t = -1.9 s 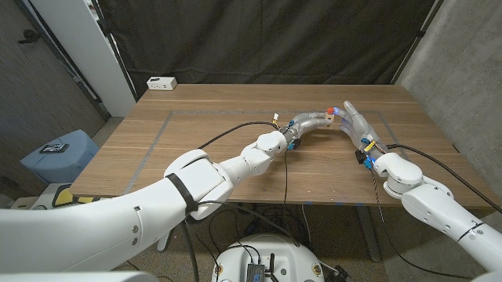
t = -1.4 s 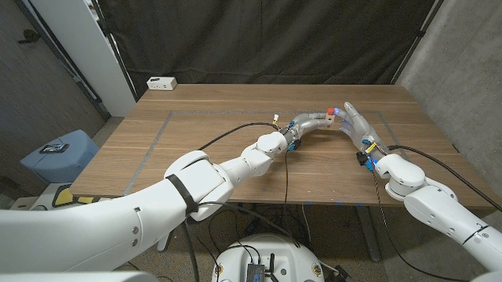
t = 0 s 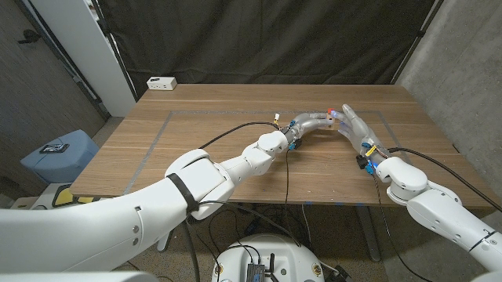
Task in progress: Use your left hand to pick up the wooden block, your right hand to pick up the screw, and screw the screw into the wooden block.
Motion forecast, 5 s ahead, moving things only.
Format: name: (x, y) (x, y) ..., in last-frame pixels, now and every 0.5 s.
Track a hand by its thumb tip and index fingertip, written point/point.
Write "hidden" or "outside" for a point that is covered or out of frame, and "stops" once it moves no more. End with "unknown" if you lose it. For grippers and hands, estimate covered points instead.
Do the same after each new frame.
right robot hand: (345, 105)/(333, 113) (345, 105)/(332, 113) (345, 105)/(332, 113) (349, 104)/(336, 112) (354, 103)/(340, 111) (356, 103)/(343, 111) (357, 102)/(344, 110) (353, 101)/(340, 110) (349, 100)/(336, 109) stops

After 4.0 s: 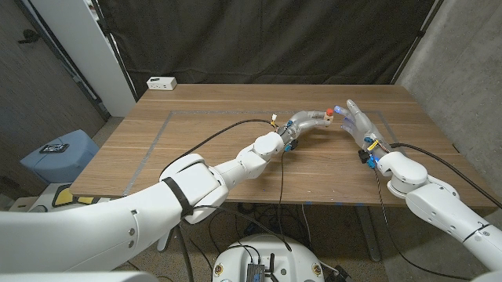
robot's right hand: (341, 103) (339, 102) (338, 103) (337, 104) (336, 105) (335, 107) (335, 107) (334, 109) (333, 111) (335, 111) (340, 109)

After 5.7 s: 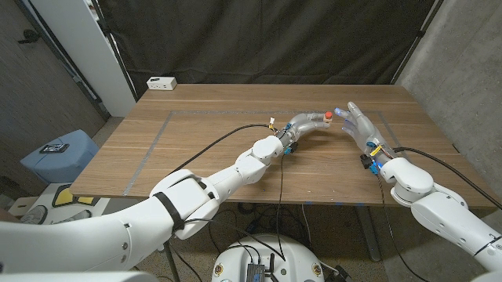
right robot hand: (350, 103)/(336, 110) (348, 101)/(334, 109) (345, 101)/(332, 109) (344, 102)/(330, 109) (343, 103)/(329, 110) (342, 103)/(329, 110) (342, 104)/(330, 110) (343, 105)/(330, 111) (342, 107)/(329, 113) (342, 108)/(328, 115) (341, 110)/(327, 117)

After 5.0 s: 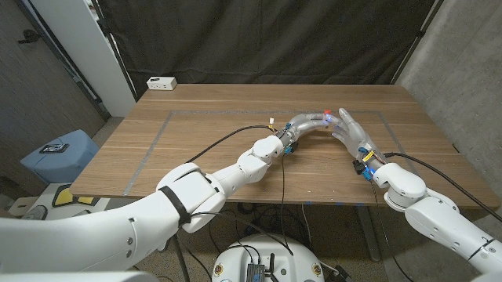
right robot hand: (341, 110)/(327, 117) (346, 108)/(332, 115) (351, 107)/(336, 113) (353, 104)/(338, 111) (351, 103)/(337, 110) (349, 103)/(335, 110) (347, 102)/(333, 109) (346, 102)/(332, 109) (346, 102)/(331, 109) stops

